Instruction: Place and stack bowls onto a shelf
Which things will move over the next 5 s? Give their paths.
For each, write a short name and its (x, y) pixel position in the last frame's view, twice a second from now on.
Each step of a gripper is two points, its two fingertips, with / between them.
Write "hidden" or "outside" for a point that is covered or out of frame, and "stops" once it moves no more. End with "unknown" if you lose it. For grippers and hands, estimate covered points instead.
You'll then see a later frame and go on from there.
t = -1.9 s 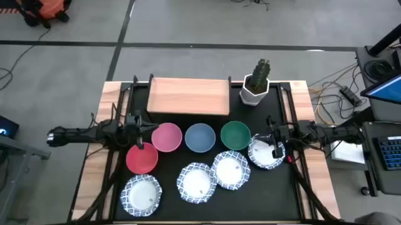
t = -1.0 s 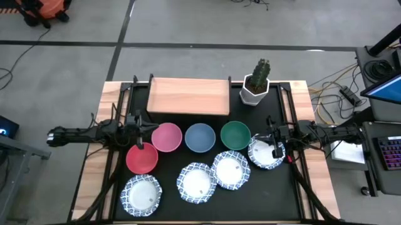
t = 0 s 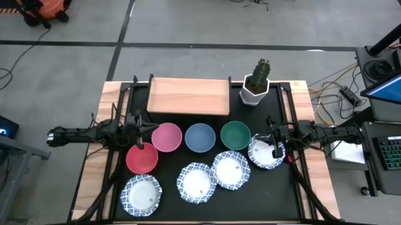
right gripper: (254, 137)/(254, 139) (254, 137)/(254, 139) (258, 130)/(258, 131) (259, 124)/(259, 126) (241, 126)/(241, 128) (221, 130)/(221, 132) (206, 131)/(207, 137) (201, 136)/(204, 144) (203, 139)/(206, 145) (207, 140)/(209, 144) (210, 136)/(211, 137)

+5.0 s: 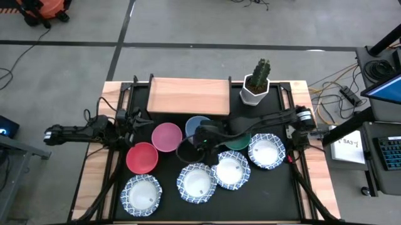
blue bowl: (200, 131) (204, 104) (208, 88) stops
left gripper: (154, 121)/(154, 122) (153, 120)/(153, 122) (153, 120)/(153, 121) (153, 120)/(153, 121) (153, 120)/(153, 121) (153, 119)/(153, 121) (155, 118)/(155, 120) (164, 123)/(164, 126) (175, 136)/(175, 138) (169, 141)/(168, 144) (161, 142)/(160, 145)
right gripper: (210, 136)/(211, 137) (214, 109)/(215, 111) (217, 93)/(219, 95) (216, 94)/(217, 95) (214, 91)/(218, 97) (214, 100)/(217, 108) (221, 122)/(222, 129) (229, 130)/(229, 136) (234, 130)/(234, 136) stops

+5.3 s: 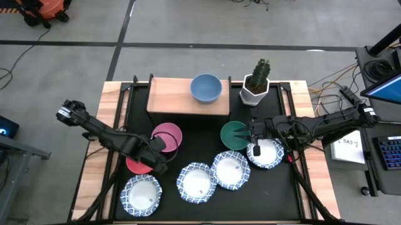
blue and white patterned plate: (141, 195) (141, 195) (141, 195) (141, 196) (140, 197) (149, 176) (159, 150) (170, 125) (167, 93) (169, 87) (172, 88)
left gripper: (161, 143)/(160, 147) (163, 161)/(157, 166) (165, 178)/(153, 186) (163, 185)/(152, 190) (157, 187)/(154, 189) (156, 170)/(154, 171) (156, 147)/(155, 149) (157, 125)/(155, 127) (153, 87)/(152, 89) (158, 77)/(156, 79) (162, 79)/(158, 82)

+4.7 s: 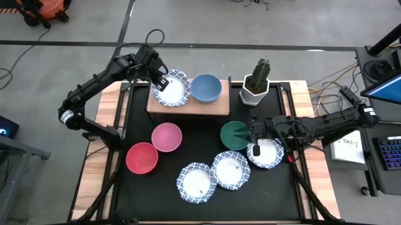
green bowl: (236, 136) (236, 136) (236, 136) (236, 136) (236, 136) (236, 136) (235, 135) (234, 135) (222, 138) (207, 113) (204, 83)
left gripper: (160, 79)/(158, 81) (163, 80)/(159, 83) (165, 83)/(160, 90) (170, 100)/(170, 110) (180, 130)/(180, 135) (177, 131)/(177, 137) stops
right gripper: (233, 131)/(233, 136) (233, 131)/(233, 136) (234, 131)/(234, 136) (234, 132)/(234, 137) (230, 132)/(231, 138) (229, 131)/(229, 139) (226, 135)/(219, 139) (223, 136)/(219, 138) (211, 138)/(210, 140) (197, 116)/(195, 118) (195, 89)/(193, 91)

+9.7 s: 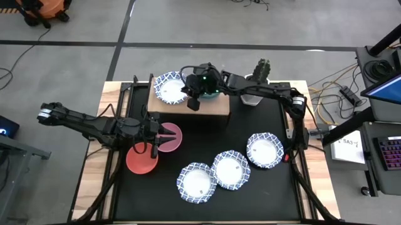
red bowl: (142, 158) (142, 158) (142, 158) (142, 158) (142, 158) (142, 158) (142, 158) (141, 158) (146, 158) (175, 147) (193, 100)
left gripper: (176, 133)/(176, 139) (176, 133)/(176, 139) (176, 133)/(176, 139) (177, 134)/(177, 139) (173, 134)/(175, 139) (161, 140)/(167, 145) (151, 151)/(159, 154) (151, 153)/(158, 156) (155, 154)/(157, 155) (168, 142)/(170, 143) (179, 100)/(181, 101)
right gripper: (196, 83)/(190, 86) (197, 81)/(189, 84) (197, 79)/(187, 82) (207, 97)/(202, 103) (223, 123)/(222, 131) (228, 132)/(228, 139) (229, 132)/(229, 139) (229, 132)/(229, 139) (230, 133)/(230, 140) (236, 137)/(237, 144) (246, 143)/(247, 149)

